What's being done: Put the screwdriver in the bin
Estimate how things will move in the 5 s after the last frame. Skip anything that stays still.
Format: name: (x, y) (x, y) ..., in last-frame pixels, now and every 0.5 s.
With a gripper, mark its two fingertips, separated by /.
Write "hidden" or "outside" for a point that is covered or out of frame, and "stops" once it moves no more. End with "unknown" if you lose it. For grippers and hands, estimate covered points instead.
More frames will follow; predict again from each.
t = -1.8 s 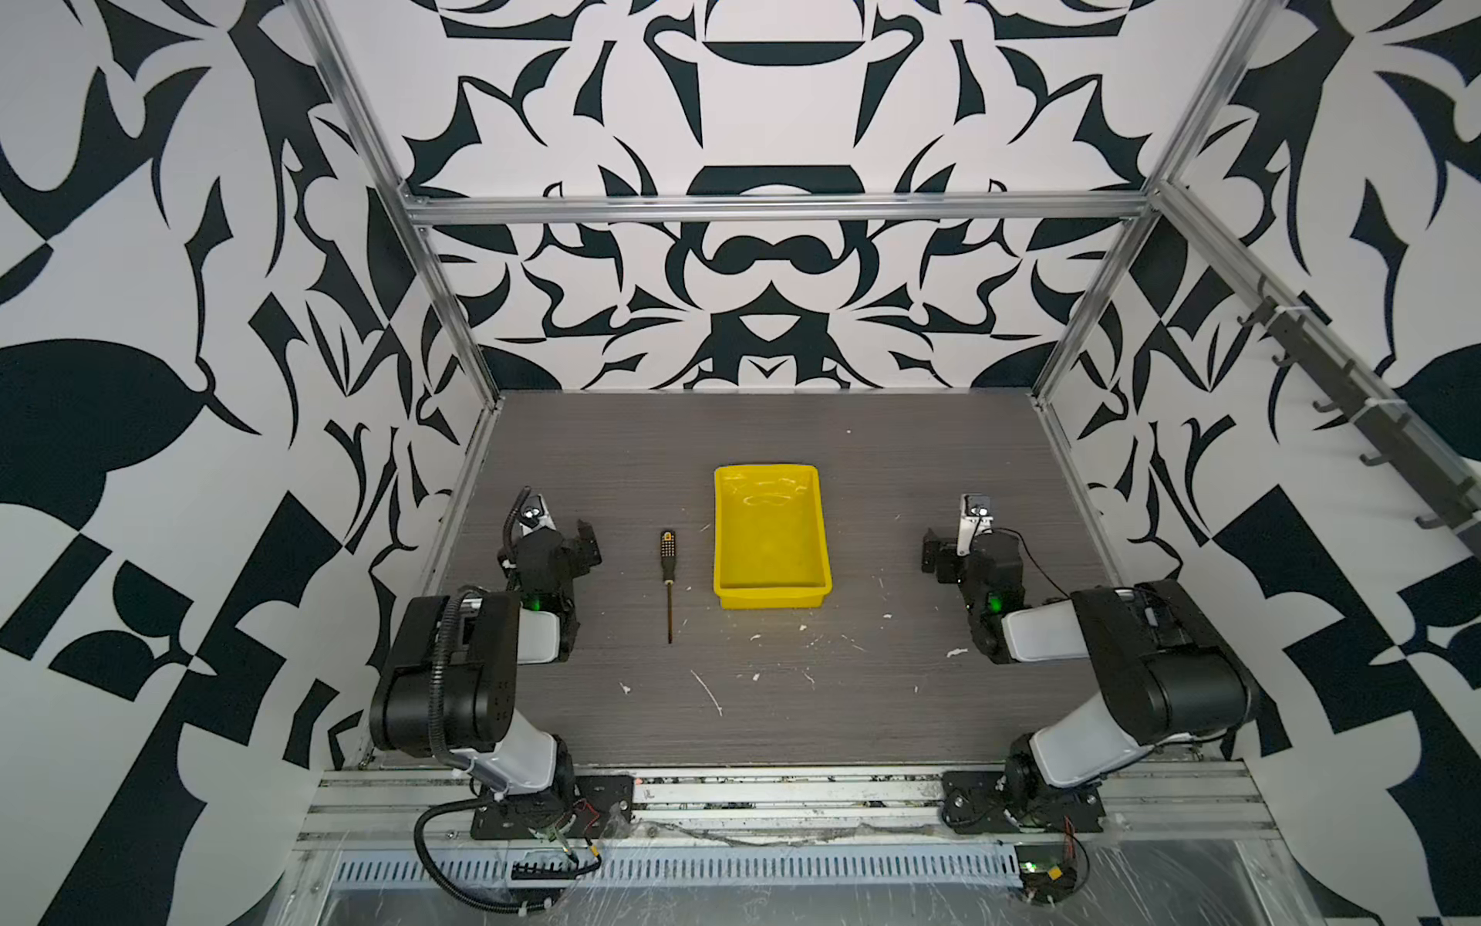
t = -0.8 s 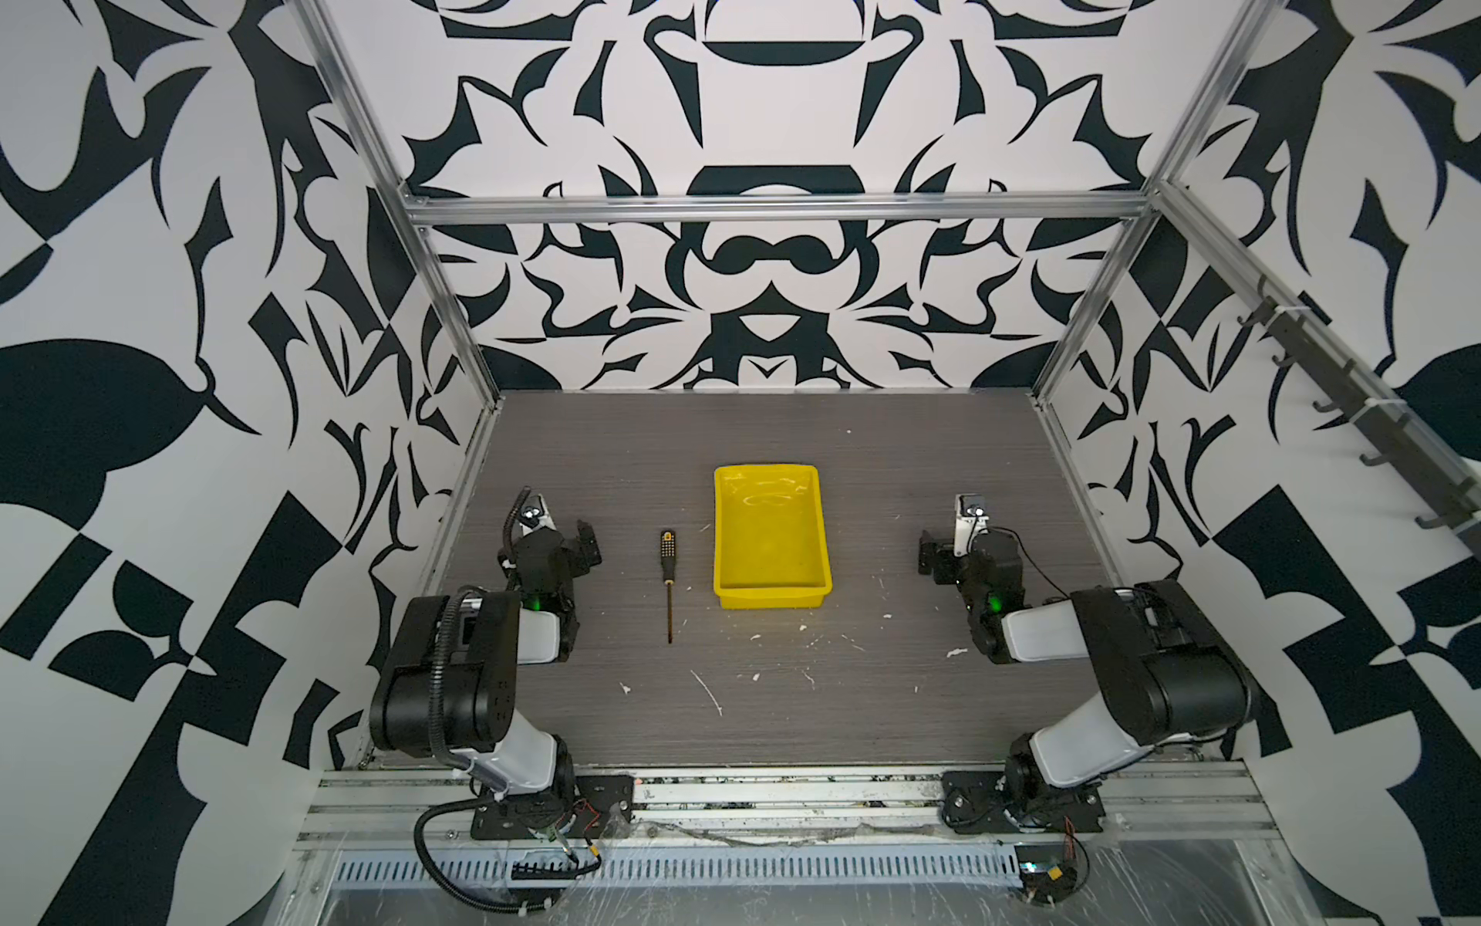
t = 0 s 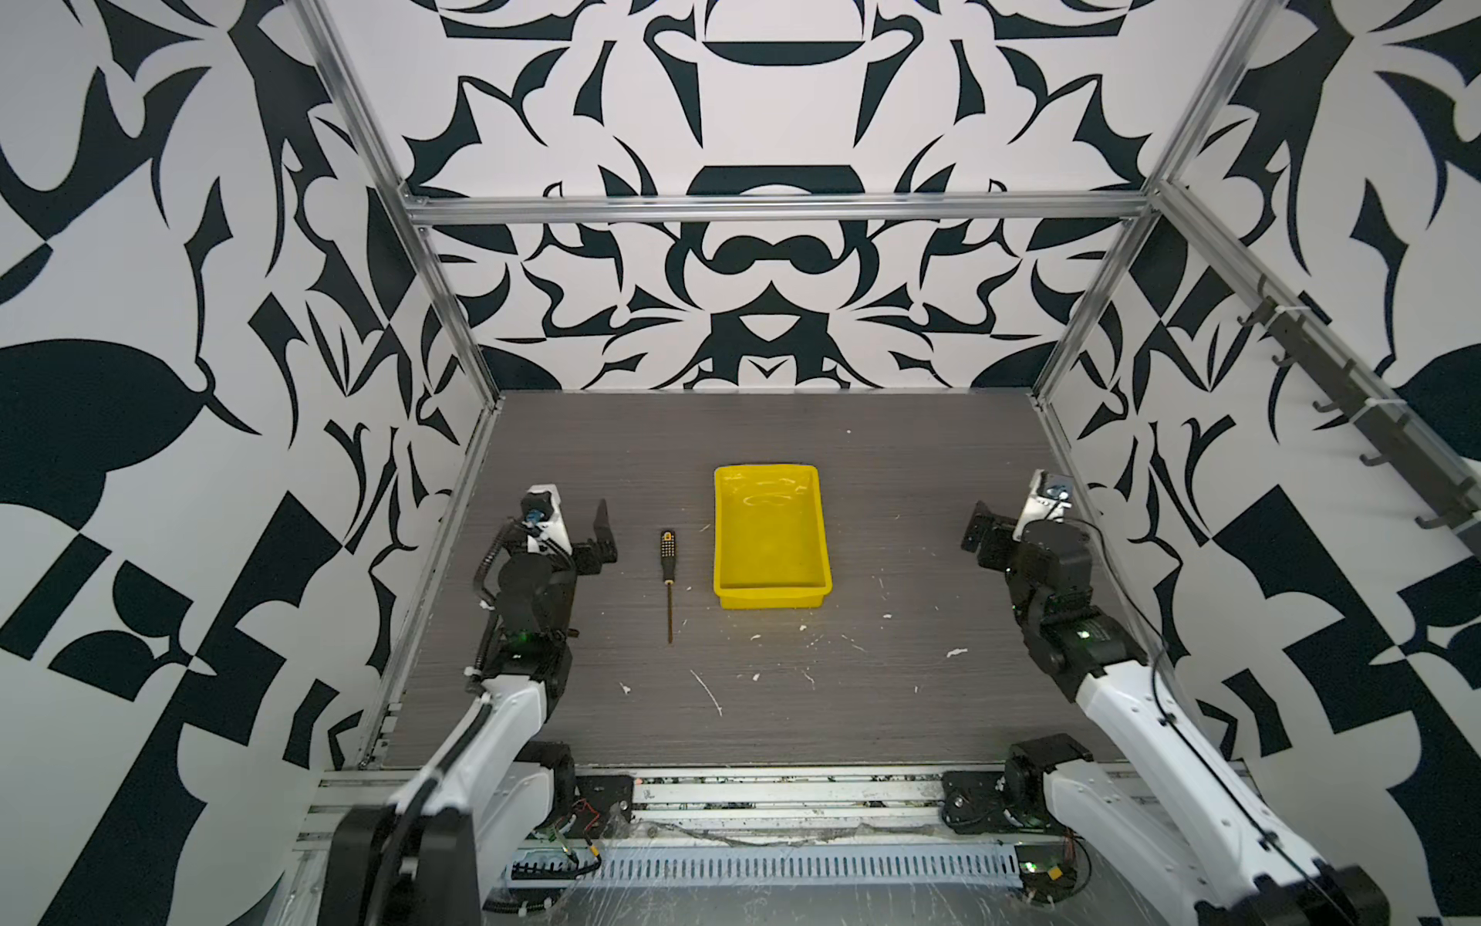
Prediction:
black-handled screwdriver: (669, 579) (669, 579) (669, 579) (669, 579) (669, 579) (669, 579) (670, 577) (662, 573) (666, 555) (719, 528) (754, 528)
left gripper: (530, 502)/(602, 498) (533, 551)/(577, 565) (558, 590)/(589, 611) (594, 563)/(627, 582) (639, 558)/(674, 564) (653, 558)/(683, 560) (658, 558)/(677, 558) (650, 555)/(666, 555) (653, 536)/(670, 536) (707, 511)/(723, 511) (744, 510)/(760, 510)
right gripper: (979, 502)/(1039, 500) (963, 579)/(1011, 571) (956, 602)/(1000, 593) stops

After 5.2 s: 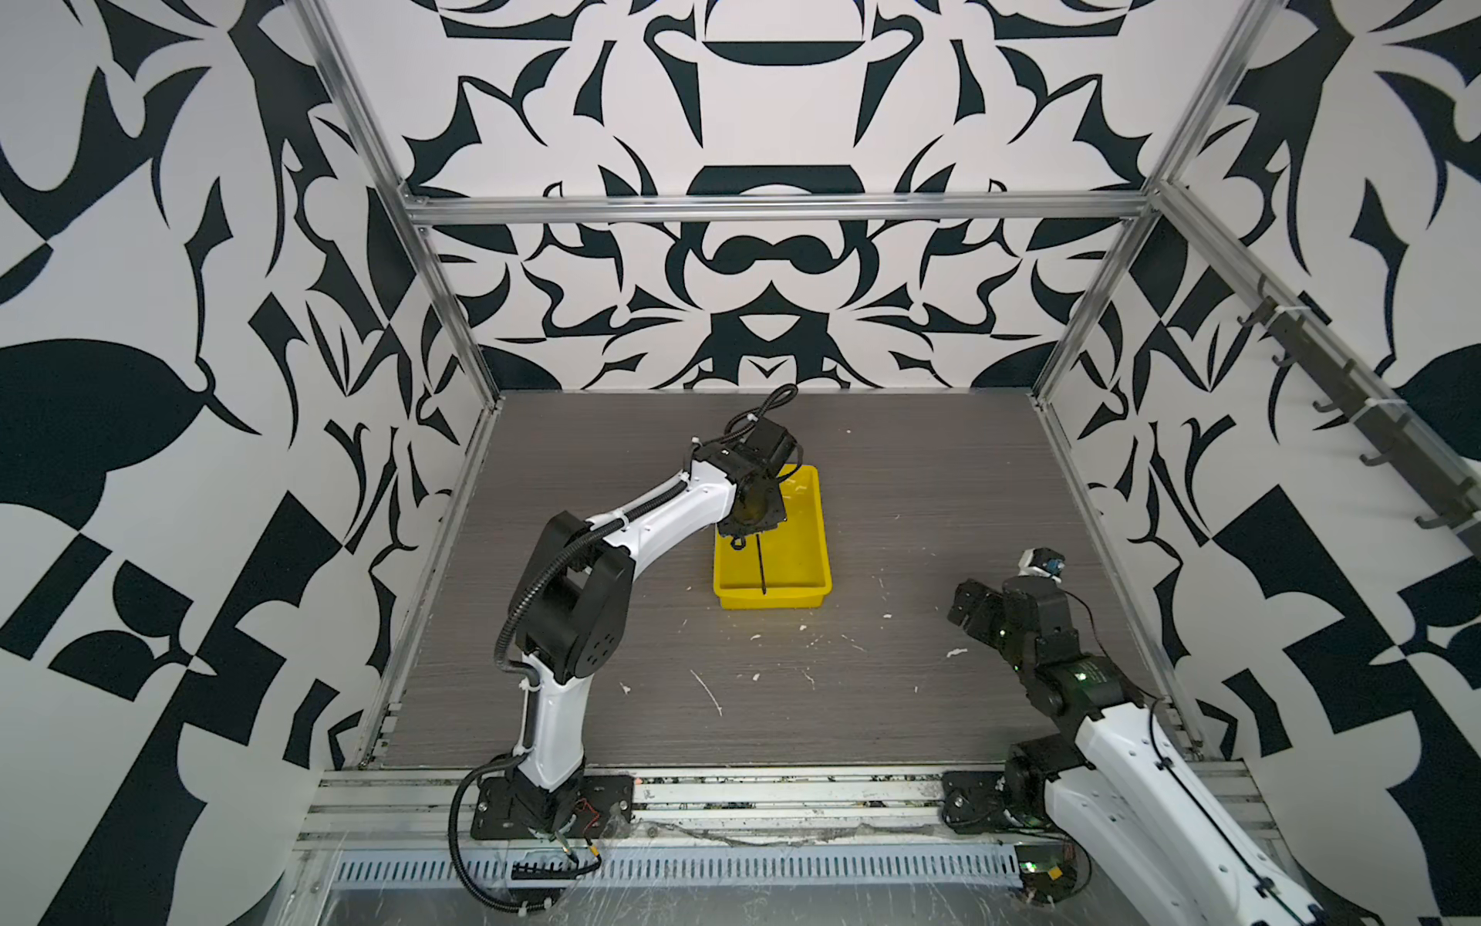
left gripper: (750, 514)/(766, 514) (750, 523)/(768, 523) (715, 527)/(744, 531) (711, 535)/(750, 537) (741, 548)/(786, 541) (751, 531)/(781, 525) (750, 516)/(774, 512) (736, 505)/(775, 501) (631, 530)/(687, 525) (555, 528)/(632, 528) (525, 539)/(590, 537)
right gripper: (960, 600)/(1004, 590) (958, 600)/(1002, 590) (954, 600)/(998, 590) (953, 600)/(997, 590) (953, 600)/(997, 590) (953, 600)/(997, 590) (953, 600)/(997, 590) (952, 600)/(996, 590) (953, 598)/(997, 589) (956, 576)/(1004, 569) (946, 537)/(1018, 539)

